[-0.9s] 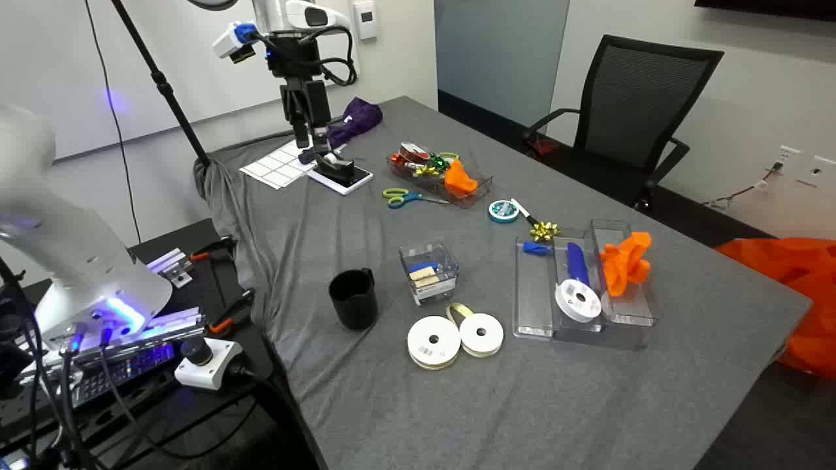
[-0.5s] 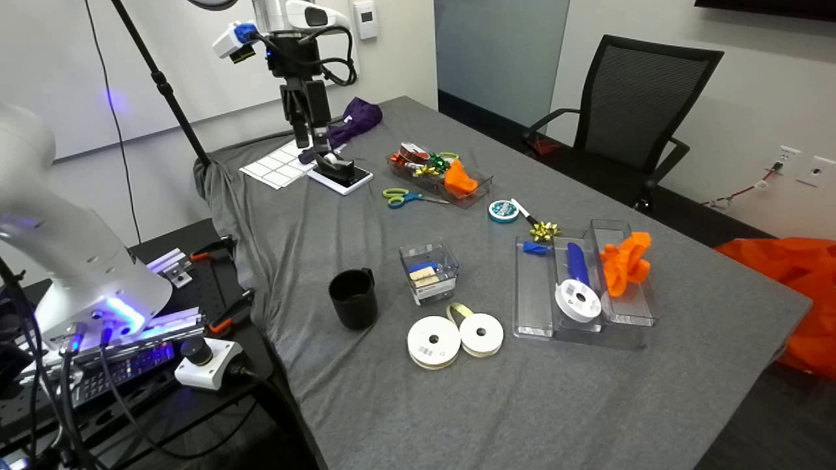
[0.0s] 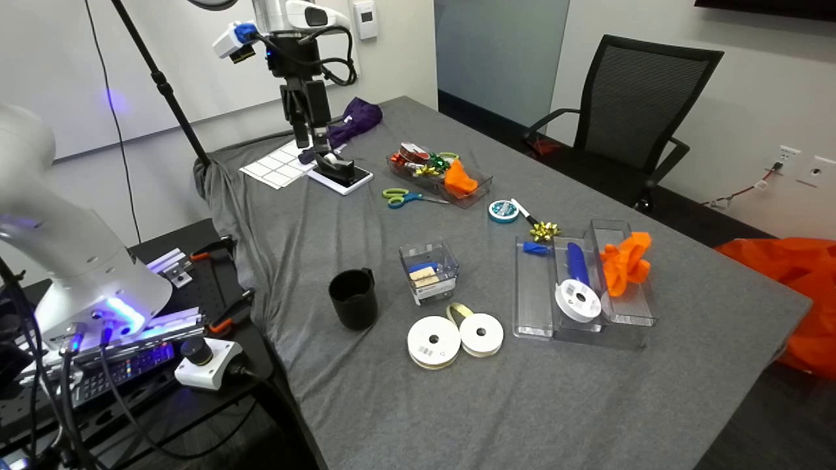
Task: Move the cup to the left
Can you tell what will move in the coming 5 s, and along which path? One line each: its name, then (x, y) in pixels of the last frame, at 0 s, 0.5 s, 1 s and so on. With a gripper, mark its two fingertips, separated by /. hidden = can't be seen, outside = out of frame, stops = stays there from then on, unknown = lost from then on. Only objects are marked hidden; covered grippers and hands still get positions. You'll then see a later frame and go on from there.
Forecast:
black cup: (354, 299) (354, 299) (354, 299) (354, 299) (354, 299) (354, 299) (354, 299) (354, 299) (354, 299) (343, 261) (332, 222)
gripper: (324, 150)/(305, 146) (334, 155)/(313, 150) (355, 194)/(329, 179) (357, 225)/(327, 206) (371, 254)/(338, 237) (384, 280)/(350, 265) (385, 295)/(353, 282) (379, 293)/(365, 288) (376, 290)/(370, 288) (375, 257)/(370, 254) (361, 209)/(359, 206)

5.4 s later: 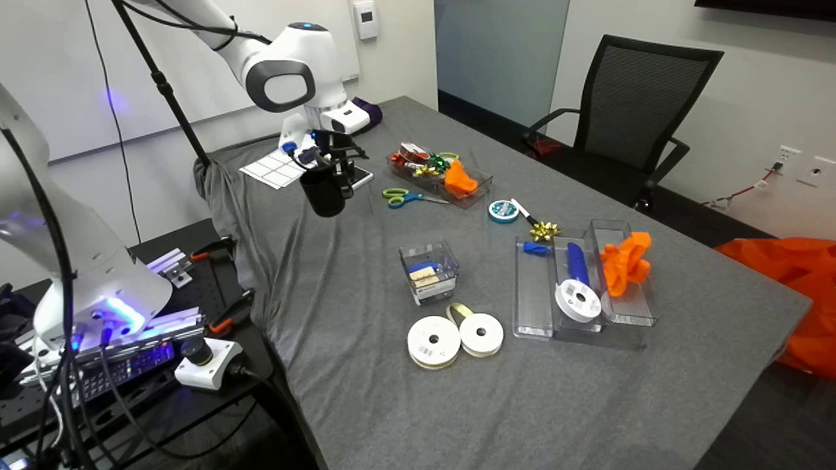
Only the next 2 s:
black cup: (323, 192) (319, 201) (318, 209) (322, 215) (323, 218)
gripper: (349, 195)/(348, 192) (341, 208)/(342, 204) (339, 218)/(340, 215) (342, 224)/(345, 217) (345, 223)/(349, 206)

